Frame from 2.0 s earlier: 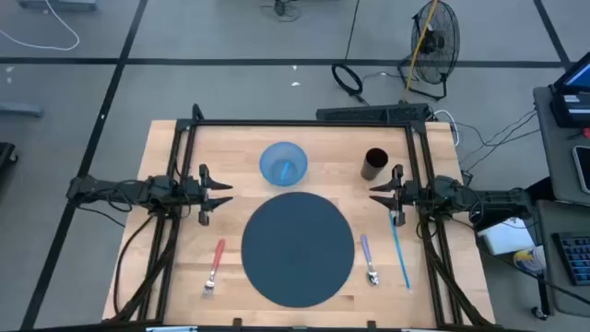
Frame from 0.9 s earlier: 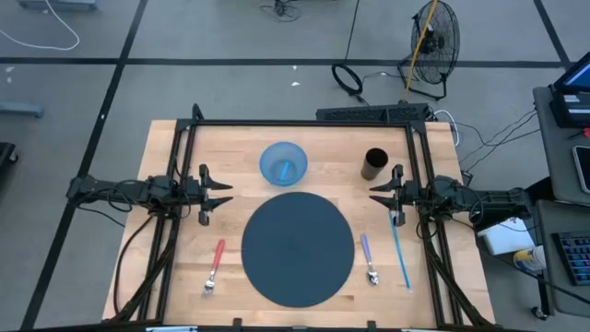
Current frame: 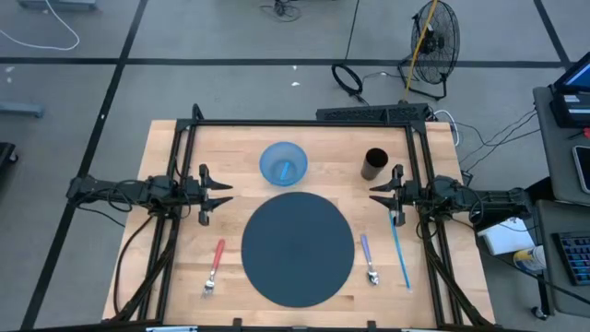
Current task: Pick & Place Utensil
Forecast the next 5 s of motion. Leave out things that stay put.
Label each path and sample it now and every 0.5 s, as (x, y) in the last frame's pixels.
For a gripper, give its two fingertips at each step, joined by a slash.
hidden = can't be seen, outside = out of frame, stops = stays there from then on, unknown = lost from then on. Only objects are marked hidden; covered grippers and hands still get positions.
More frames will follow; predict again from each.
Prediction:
robot's left gripper: (233, 188)/(233, 198) (233, 188)/(233, 198) (229, 182)/(229, 192) (225, 176)/(225, 185) (235, 184)/(235, 193) (249, 178)/(250, 188) (254, 168)/(256, 178) (266, 169)/(268, 179) (273, 169)/(273, 178) (276, 176)/(275, 185) (276, 180)/(275, 188)
robot's right gripper: (369, 198)/(369, 193) (370, 196)/(370, 191) (370, 195)/(370, 190) (371, 200)/(370, 195) (377, 208)/(374, 203) (381, 217)/(378, 211) (368, 193)/(368, 186) (361, 193)/(361, 186) (357, 195)/(357, 183) stops

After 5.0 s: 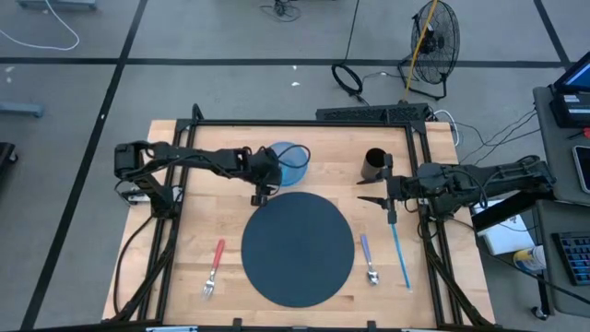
translucent blue bowl: (283, 163) (283, 161) (274, 158) (274, 156) (273, 158) (272, 161) (280, 188) (288, 214) (291, 224) (289, 232) (288, 236)
robot's left gripper: (276, 180)/(275, 188) (275, 178)/(274, 182) (273, 179)/(273, 180) (273, 179)/(273, 179) (272, 181)/(272, 181) (271, 183)/(271, 183) (276, 212)/(276, 213) (281, 239)/(281, 239) (285, 248)/(285, 249) (282, 258)/(282, 259) (283, 261)/(283, 262)

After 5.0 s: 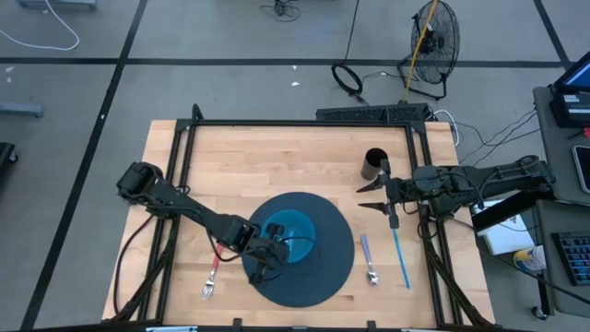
robot's left gripper: (283, 261)/(283, 262) (283, 262)/(283, 262) (283, 258)/(281, 263) (278, 261)/(278, 262) (278, 263)/(277, 265) (280, 267)/(279, 268) (278, 270)/(277, 273) (280, 266)/(278, 271) (280, 262)/(276, 272) (263, 223)/(264, 232) (242, 233)/(246, 239)
robot's right gripper: (358, 203)/(357, 192) (358, 204)/(357, 192) (358, 204)/(357, 192) (358, 203)/(357, 192) (358, 203)/(357, 192) (358, 203)/(357, 192) (358, 203)/(357, 192) (358, 203)/(357, 192) (358, 203)/(357, 192) (359, 207)/(358, 196) (366, 233)/(361, 221)

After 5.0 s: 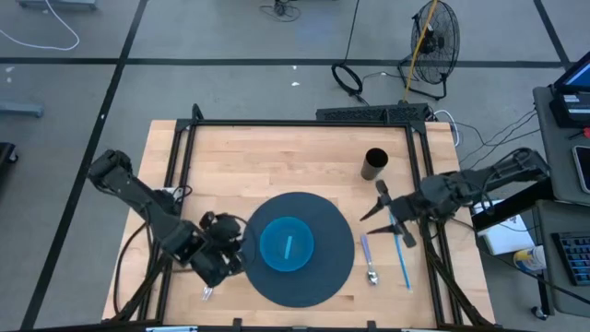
robot's left gripper: (242, 233)/(246, 239) (219, 248)/(224, 251) (211, 243)/(220, 249) (211, 244)/(219, 249) (212, 245)/(219, 249) (215, 247)/(223, 251) (217, 250)/(225, 255) (214, 250)/(222, 255) (212, 249)/(219, 253) stops

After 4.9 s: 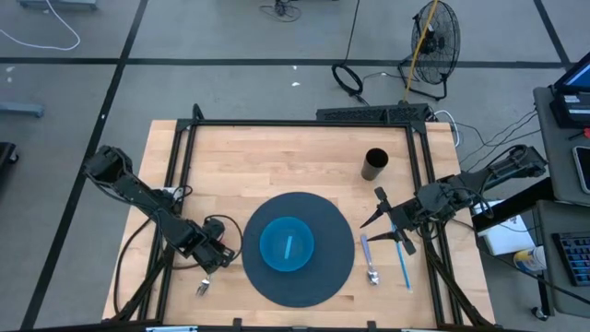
red-handled fork: (213, 267) (211, 265) (207, 261) (207, 261) (205, 260) (204, 259) (204, 259) (204, 258) (210, 255) (213, 250) (216, 237)
robot's left gripper: (213, 250)/(219, 254) (208, 246)/(214, 250) (206, 242)/(211, 245) (212, 244)/(217, 249) (211, 246)/(217, 251) (212, 246)/(215, 249) (213, 245)/(216, 248) (217, 243)/(219, 246) (222, 238)/(224, 240) (223, 233)/(225, 235) (225, 218)/(227, 220)

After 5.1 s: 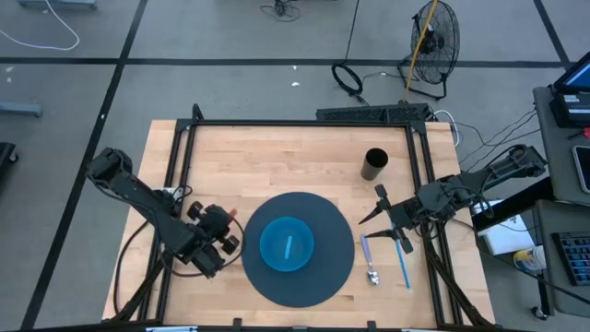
red-handled fork: (217, 234) (236, 226) (253, 219) (266, 223) (279, 226) (287, 229) (288, 229) (287, 226) (286, 223) (290, 223) (295, 231)
robot's left gripper: (228, 215)/(231, 218) (246, 207)/(249, 210) (273, 202)/(275, 206) (287, 204)/(289, 207) (297, 208)/(300, 211) (297, 208)/(300, 211) (298, 212)/(301, 215) (294, 207)/(297, 209) (294, 204)/(297, 206) stops

